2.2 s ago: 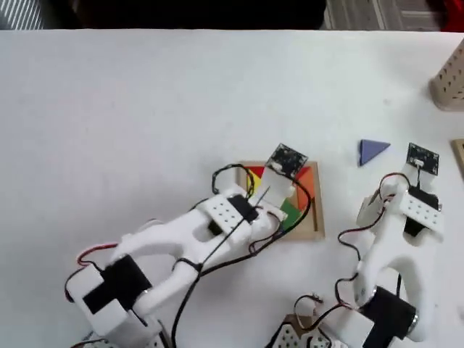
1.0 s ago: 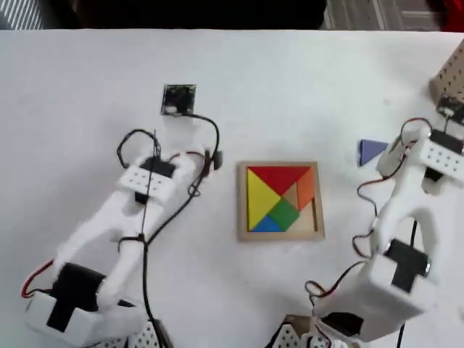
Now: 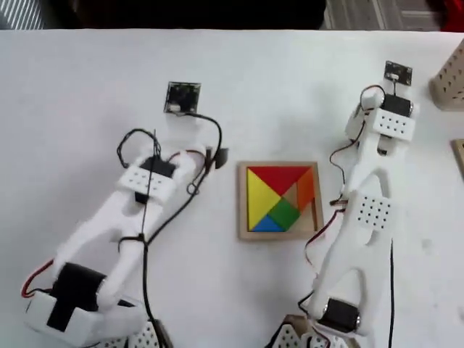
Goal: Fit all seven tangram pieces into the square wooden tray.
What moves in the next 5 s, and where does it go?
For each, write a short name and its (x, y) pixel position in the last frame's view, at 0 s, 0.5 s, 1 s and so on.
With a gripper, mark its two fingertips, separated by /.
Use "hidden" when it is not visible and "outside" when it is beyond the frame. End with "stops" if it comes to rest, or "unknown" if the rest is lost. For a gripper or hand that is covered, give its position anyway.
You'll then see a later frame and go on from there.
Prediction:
purple triangle tangram piece: hidden hidden (362, 152) (345, 166) (325, 184) (304, 202) (291, 213) hidden hidden hidden (287, 198)
left gripper: (202, 170)/(178, 163) (202, 170)/(178, 163) (202, 170)/(178, 163) (202, 171)/(178, 163) (201, 171)/(179, 163) (199, 172)/(179, 164) (211, 180)/(193, 171) (241, 200)/(227, 190) (272, 219)/(261, 209) (286, 228)/(277, 217) (294, 230)/(286, 219)
right gripper: (354, 144)/(381, 152) (356, 141)/(379, 151) (350, 144)/(371, 153) (333, 156)/(355, 161) (313, 176)/(335, 178) (293, 196)/(314, 195) (297, 213)/(318, 212) (336, 228)/(356, 232) (376, 243)/(394, 252) (385, 247)/(403, 257) (388, 249)/(406, 259)

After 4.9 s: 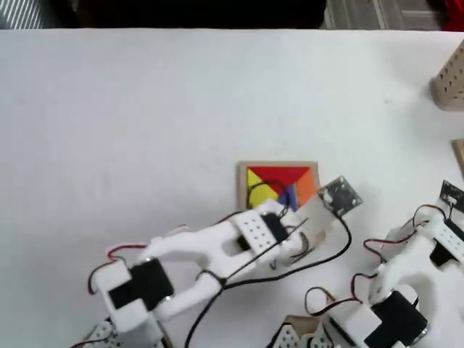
purple triangle tangram piece: (287, 198) hidden hidden hidden (275, 191) (275, 191) (276, 191) (277, 191) hidden hidden (299, 207)
left gripper: (294, 232)/(286, 221) (294, 223)/(286, 212) (295, 217)/(287, 207) (286, 204)/(278, 195) (274, 189)/(266, 180) (270, 185)/(262, 177) (267, 184)/(259, 176) (268, 186)/(261, 178) (284, 199)/(277, 191) stops
right gripper: (386, 248)/(405, 257) (395, 253)/(411, 263) (394, 252)/(410, 263) (393, 252)/(410, 262) stops

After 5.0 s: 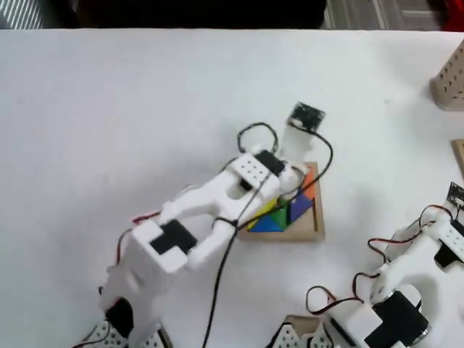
purple triangle tangram piece: (299, 207) (310, 220) (311, 221) (311, 221) (311, 221) (311, 221) hidden hidden (311, 215) (314, 207) (319, 204)
left gripper: (284, 200)/(276, 194) (303, 212)/(295, 204) (287, 203)/(278, 196) (222, 181)/(211, 175) (174, 182)/(162, 177) (230, 209)/(220, 201) (293, 236)/(284, 226) (312, 240)/(304, 230) (311, 236)/(303, 225) (306, 227)/(298, 217) (290, 220)/(281, 210)
right gripper: (391, 249)/(408, 260) (390, 249)/(407, 260) (389, 249)/(407, 259) (380, 243)/(399, 253) (366, 235)/(385, 245) (393, 255)/(409, 266) (400, 262)/(415, 273) (400, 262)/(415, 273) (400, 262)/(415, 273) (400, 262)/(415, 273) (397, 256)/(413, 267)

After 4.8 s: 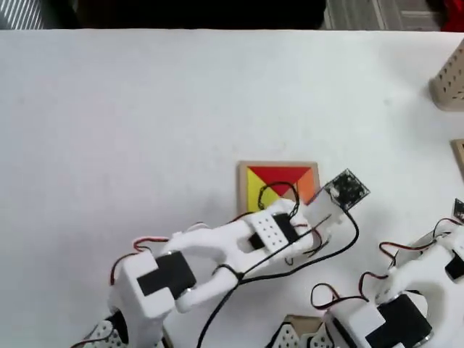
purple triangle tangram piece: (319, 204) (320, 203) (320, 203) (314, 203) (307, 204) (303, 205) (301, 207) (299, 210) (301, 214) (303, 219) (304, 221)
left gripper: (303, 224)/(295, 214) (270, 213)/(261, 204) (238, 203)/(227, 194) (196, 194)/(182, 189) (152, 186)/(134, 184) (135, 183)/(115, 183) stops
right gripper: (400, 262)/(415, 273) (391, 247)/(409, 258) (382, 231)/(402, 242) (357, 221)/(378, 230) (328, 212)/(349, 218) (310, 206)/(333, 211) (301, 204)/(324, 207) (291, 201)/(315, 203) (288, 203)/(312, 205) (286, 206)/(309, 207) (294, 207)/(319, 206)

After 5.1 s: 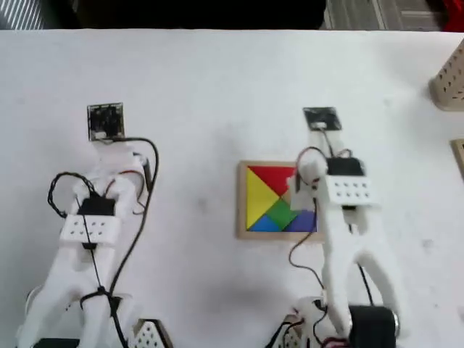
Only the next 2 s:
left gripper: (134, 184)/(114, 184) (121, 190)/(103, 191) (120, 225)/(107, 224) (123, 241)/(112, 239) (123, 241)/(112, 239)
right gripper: (297, 207)/(321, 206) (326, 230)/(348, 230) (306, 252)/(327, 251) (302, 254)/(321, 252) (302, 254)/(321, 252)

